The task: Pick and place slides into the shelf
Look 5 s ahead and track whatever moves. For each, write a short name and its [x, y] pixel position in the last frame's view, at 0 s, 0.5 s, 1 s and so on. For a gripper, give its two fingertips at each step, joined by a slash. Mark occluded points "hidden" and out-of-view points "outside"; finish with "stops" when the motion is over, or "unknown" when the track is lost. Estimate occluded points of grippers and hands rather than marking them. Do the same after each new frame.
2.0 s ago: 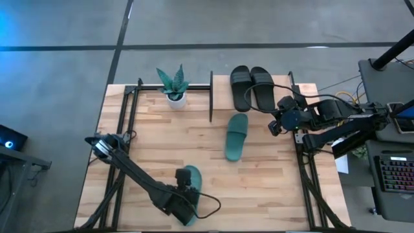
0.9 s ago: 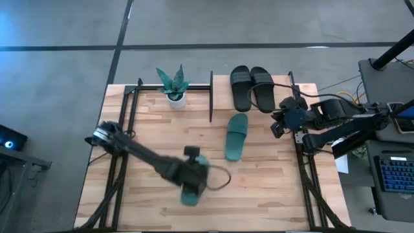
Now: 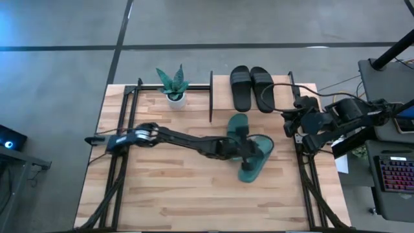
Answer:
green slide sandal: [256, 159] [254, 151] [261, 153] [263, 154] [263, 154] [263, 153] [263, 151] [261, 137] [259, 130] stops
robot's left gripper: [259, 144]/[259, 144] [260, 139]/[261, 142] [260, 136]/[262, 145] [231, 131]/[233, 140] [198, 128]/[203, 136] [182, 130]/[187, 138] [179, 131]/[183, 139] [181, 131]/[186, 139] [181, 131]/[186, 139] [183, 138]/[186, 146] [197, 153]/[199, 161]
robot's right gripper: [282, 114]/[283, 113] [283, 116]/[284, 115] [282, 119]/[284, 118] [284, 147]/[285, 146] [272, 177]/[272, 177] [265, 190]/[265, 190] [265, 180]/[265, 180] [267, 162]/[267, 162] [261, 153]/[261, 153] [252, 161]/[252, 161] [244, 149]/[244, 149]

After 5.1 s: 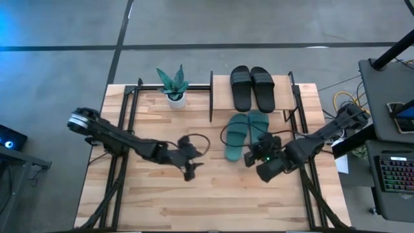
green slide sandal: [236, 137] [236, 137] [236, 132] [237, 127] [237, 123] [238, 120] [239, 115] [240, 111] stops
robot's left gripper: [202, 155]/[204, 163] [224, 162]/[225, 170] [231, 159]/[232, 164] [233, 149]/[233, 149] [234, 142]/[234, 142] [232, 148]/[232, 148] [242, 137]/[242, 137] [243, 133]/[243, 133] [237, 152]/[237, 152] [210, 148]/[210, 148] [199, 141]/[199, 141]
robot's right gripper: [248, 146]/[248, 146] [256, 131]/[256, 131] [259, 129]/[259, 129] [262, 128]/[262, 127] [262, 127]/[262, 127] [262, 128]/[262, 128] [262, 129]/[262, 129] [263, 133]/[263, 133] [274, 156]/[274, 156] [265, 159]/[265, 159] [262, 152]/[262, 152]

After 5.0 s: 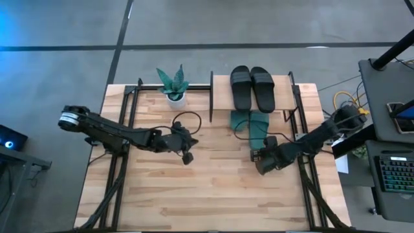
green slide sandal: [259, 127] [259, 114] [259, 109] stops
robot's left gripper: [199, 141]/[199, 141] [199, 145]/[199, 145] [199, 146]/[199, 146] [205, 150]/[205, 150] [226, 142]/[226, 142] [232, 133]/[232, 133] [232, 128]/[232, 128] [233, 124]/[233, 124] [235, 127]/[235, 127] [238, 126]/[238, 126] [233, 134]/[233, 134]
robot's right gripper: [262, 152]/[262, 152] [262, 136]/[262, 136] [264, 132]/[264, 132] [257, 145]/[257, 145] [269, 135]/[269, 135] [271, 134]/[271, 134] [272, 133]/[272, 133] [273, 133]/[273, 133] [273, 133]/[273, 133] [273, 133]/[273, 133] [271, 128]/[271, 128]

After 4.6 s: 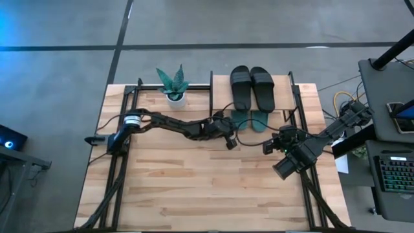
robot's left gripper: [238, 127]/[238, 127] [230, 132]/[230, 132] [218, 132]/[218, 132] [215, 131]/[215, 131] [204, 132]/[204, 132] [180, 125]/[180, 125] [171, 128]/[171, 128] [166, 131]/[166, 131] stops
robot's right gripper: [273, 134]/[273, 134] [276, 121]/[276, 121] [258, 130]/[258, 130] [277, 115]/[277, 115] [279, 114]/[279, 114] [290, 116]/[290, 116] [284, 129]/[284, 129] [282, 135]/[282, 135] [268, 143]/[268, 143] [263, 143]/[263, 143] [263, 141]/[263, 141]

